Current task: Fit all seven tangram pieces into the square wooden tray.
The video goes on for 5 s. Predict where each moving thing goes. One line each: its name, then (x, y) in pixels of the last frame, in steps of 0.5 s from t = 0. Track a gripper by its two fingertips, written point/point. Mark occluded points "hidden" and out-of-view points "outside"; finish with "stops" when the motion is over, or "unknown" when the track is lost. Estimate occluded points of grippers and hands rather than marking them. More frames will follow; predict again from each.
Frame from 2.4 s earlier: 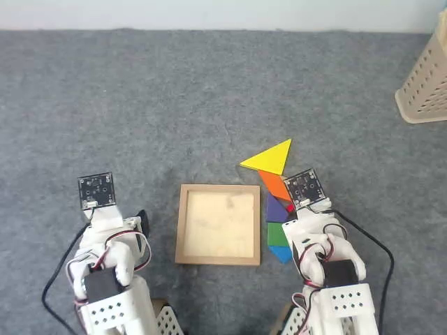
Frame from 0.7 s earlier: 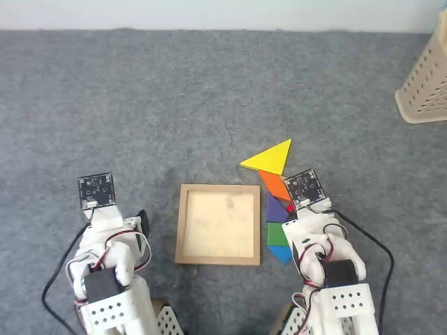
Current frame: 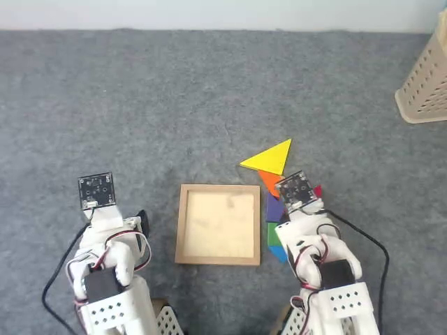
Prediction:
large red triangle: (307, 211) (307, 211) (307, 211) (307, 211) (307, 211) (308, 211) (309, 212) (310, 212) (312, 211) (317, 210) (321, 206)
right gripper: (291, 224)/(298, 221) (298, 219)/(305, 216) (303, 199)/(311, 196) (294, 194)/(308, 190) (286, 200)/(306, 195) (291, 198)/(315, 193) (295, 196)/(323, 191) (293, 200)/(323, 193) (293, 205)/(323, 196) (304, 207)/(328, 203) (308, 202)/(331, 200)

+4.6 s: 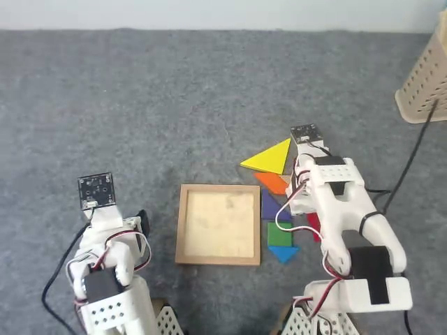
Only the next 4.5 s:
large red triangle: (319, 210) (321, 205) (233, 174) (225, 192) (222, 201) (223, 203) (222, 208) (222, 211) (220, 209) (218, 202)
right gripper: (307, 207)/(330, 202) (309, 201)/(332, 199) (228, 184)/(242, 166) (223, 203)/(227, 182) (221, 212)/(222, 189) (221, 215)/(224, 192) (223, 219)/(226, 194) (224, 223)/(227, 195) (224, 226)/(227, 195) (225, 215)/(230, 189)

